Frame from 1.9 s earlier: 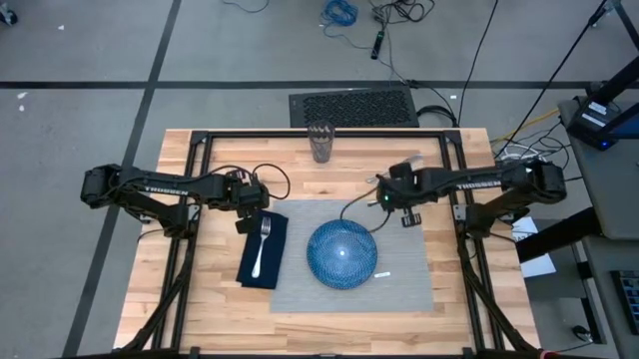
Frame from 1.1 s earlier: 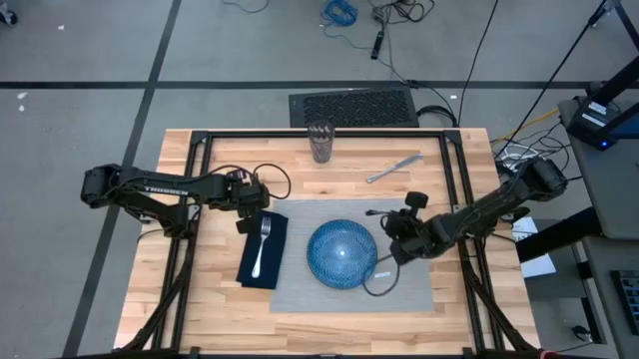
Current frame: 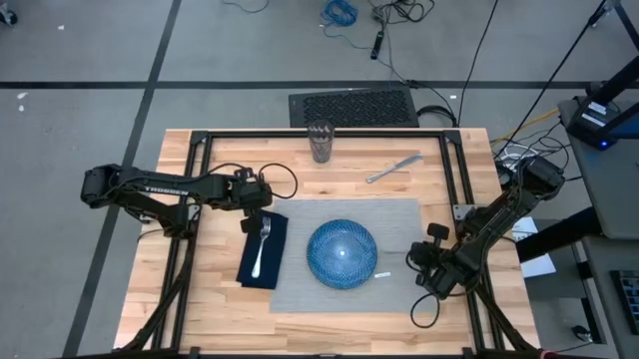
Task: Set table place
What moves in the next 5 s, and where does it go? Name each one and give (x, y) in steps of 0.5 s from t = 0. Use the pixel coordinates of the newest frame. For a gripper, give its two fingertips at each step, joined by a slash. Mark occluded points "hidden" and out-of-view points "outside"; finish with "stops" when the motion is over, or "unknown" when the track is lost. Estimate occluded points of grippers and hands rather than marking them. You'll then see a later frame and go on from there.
robot's left gripper: (259, 195)/(261, 203) (262, 194)/(263, 202) (262, 194)/(264, 202) (264, 194)/(265, 202) (264, 194)/(266, 202) (264, 194)/(266, 202) (264, 194)/(266, 202) (265, 194)/(266, 202) (270, 193)/(271, 201) (266, 200)/(265, 208) (257, 225)/(254, 233)
robot's right gripper: (413, 251)/(413, 251) (418, 272)/(419, 266) (421, 270)/(421, 267) (423, 265)/(423, 265) (413, 257)/(413, 257) (413, 256)/(413, 255) (414, 261)/(413, 251) (402, 273)/(405, 267) (397, 265)/(402, 260) (399, 260)/(406, 259) (406, 259)/(413, 259)

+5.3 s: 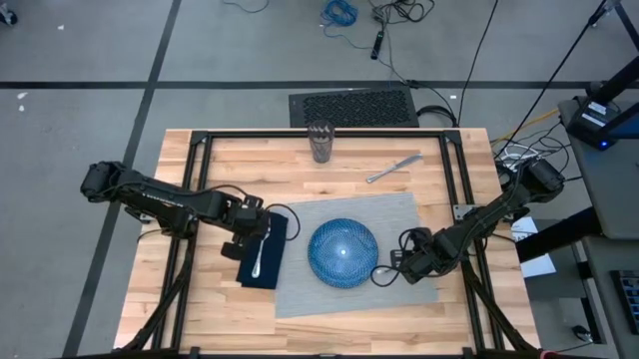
robot's right gripper: (408, 263)/(415, 263) (403, 266)/(410, 266) (411, 259)/(418, 259) (402, 260)/(409, 260) (391, 279)/(397, 279) (391, 274)/(393, 273) (425, 279)/(425, 279) (437, 280)/(437, 280) (436, 251)/(436, 251) (441, 255)/(441, 255) (428, 264)/(428, 264)

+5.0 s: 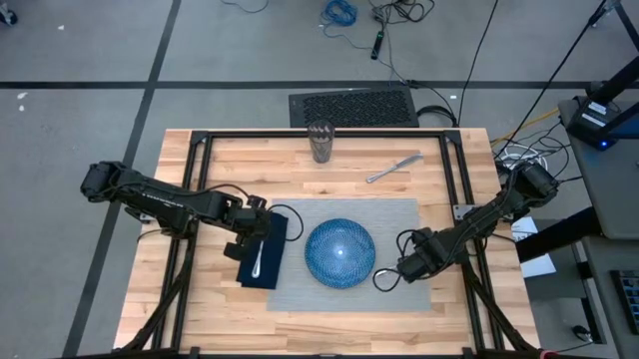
silver spoon: (402, 261) (401, 258) (399, 260) (399, 260) (398, 260) (398, 260) (398, 260) (399, 260) (402, 261) (407, 257) (417, 250)
robot's right gripper: (428, 264)/(428, 264) (427, 256)/(427, 256) (420, 239)/(420, 239) (426, 230)/(426, 230) (399, 258)/(402, 257) (398, 258)/(407, 257) (397, 258)/(404, 257) (398, 255)/(401, 255) (400, 256)/(401, 256) (406, 251)/(406, 251) (411, 242)/(412, 242)

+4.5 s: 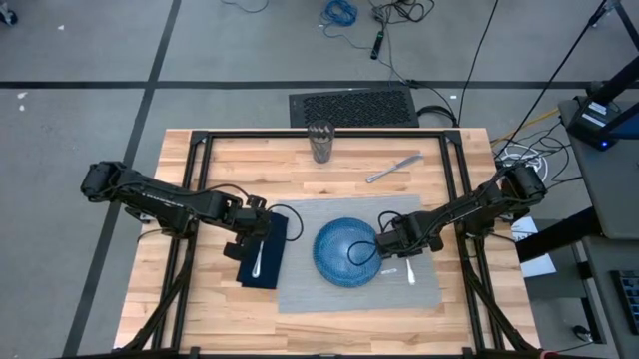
silver spoon: (407, 257) (417, 250) stops
robot's right gripper: (406, 251)/(406, 251) (411, 242)/(412, 242) (421, 242)/(422, 242) (420, 243)/(422, 242) (412, 243)/(416, 243) (387, 246)/(392, 245) (389, 204)/(394, 204) (384, 168)/(390, 168) (377, 166)/(387, 165) (360, 155)/(370, 153) (359, 163)/(369, 161)

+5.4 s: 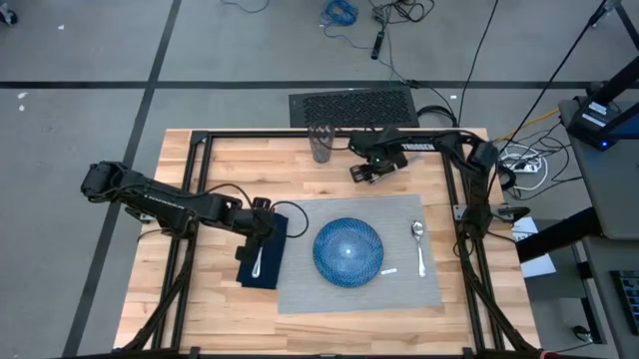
robot's right gripper: (370, 178)/(379, 174) (372, 181)/(381, 177) (364, 169)/(371, 166) (368, 165)/(375, 162) (374, 173)/(382, 171) (377, 182)/(384, 180) (381, 189)/(388, 185) (387, 186)/(394, 183) (388, 183)/(396, 181) (389, 179)/(397, 178) (392, 179)/(399, 178)

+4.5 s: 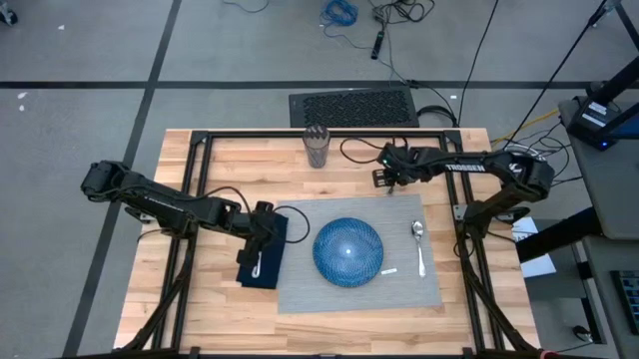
silver table knife: (396, 170) (395, 170) (394, 171) (391, 172) (387, 174) (385, 175) (384, 175) (384, 174) (382, 174) (382, 181) (382, 187)
robot's left gripper: (276, 235)/(274, 244) (277, 235)/(275, 244) (278, 236)/(275, 244) (277, 236)/(275, 244) (278, 236)/(275, 245) (285, 237)/(282, 245) (306, 201)/(304, 214) (335, 165)/(333, 179) (333, 159)/(330, 173) (325, 180)/(320, 195) (320, 183)/(315, 197)
robot's right gripper: (389, 179)/(397, 178) (392, 179)/(399, 178) (395, 180)/(395, 180) (394, 181)/(394, 181) (392, 180)/(392, 180) (386, 182)/(389, 181) (383, 182)/(390, 180) (383, 185)/(390, 182) (387, 193)/(393, 190) (391, 195)/(391, 195) (396, 199)/(396, 199)

